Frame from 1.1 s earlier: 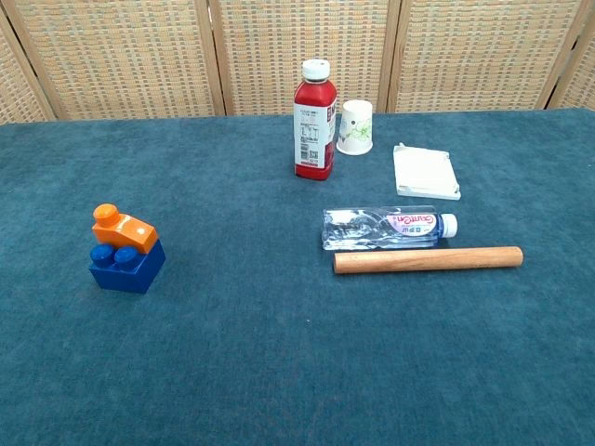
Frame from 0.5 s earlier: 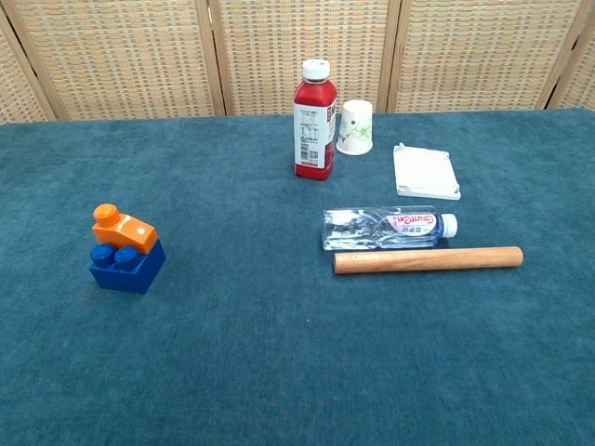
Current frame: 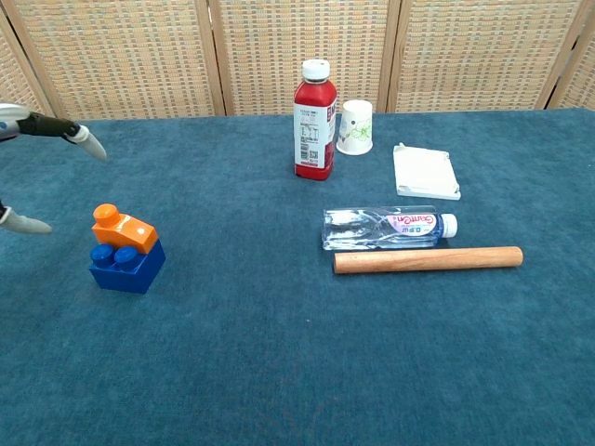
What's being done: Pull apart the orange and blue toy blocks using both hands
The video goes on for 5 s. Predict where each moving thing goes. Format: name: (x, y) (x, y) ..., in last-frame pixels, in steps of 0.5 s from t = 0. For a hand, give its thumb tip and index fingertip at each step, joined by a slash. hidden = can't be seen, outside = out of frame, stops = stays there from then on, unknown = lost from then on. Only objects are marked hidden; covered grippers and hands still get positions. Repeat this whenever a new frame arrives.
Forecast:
orange toy block: (124, 230) (124, 230) (125, 230) (118, 188) (130, 108) (194, 53) (279, 56) (293, 61) (295, 68) (295, 71) (281, 64)
blue toy block: (128, 264) (128, 264) (129, 264) (131, 224) (157, 119) (231, 38) (314, 37) (327, 40) (327, 42) (326, 40) (336, 34)
left robot hand: (49, 230)/(104, 157) (89, 230)/(126, 179) (111, 242)/(129, 210) (110, 202)/(115, 173) (123, 112)/(130, 98) (189, 46)/(199, 46) (275, 47)/(282, 51) (289, 53)/(296, 58) (290, 60)/(298, 64) (291, 64)/(297, 67) (279, 61)/(281, 61)
right robot hand: outside outside outside outside outside outside outside (422, 88)/(392, 0) (369, 86)/(338, 0) (355, 67)/(331, 0) (364, 56)/(340, 0)

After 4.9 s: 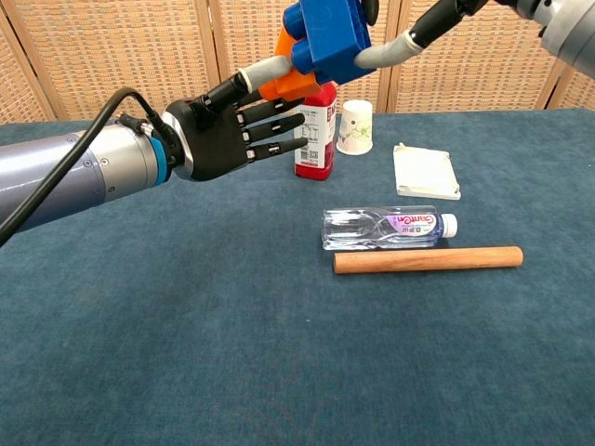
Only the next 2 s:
orange toy block: (291, 67) (243, 51) (149, 77) (98, 136) (89, 168)
blue toy block: (330, 38) (361, 19) (443, 91) (485, 171) (505, 220)
left robot hand: (289, 63)/(292, 63) (240, 51)/(238, 50) (145, 81)/(143, 64) (96, 140)/(98, 99) (90, 169)/(95, 100)
right robot hand: (357, 60)/(335, 0) (390, 36)/(361, 0) (473, 112)/(441, 59) (516, 159)/(472, 86) (540, 162)/(482, 54)

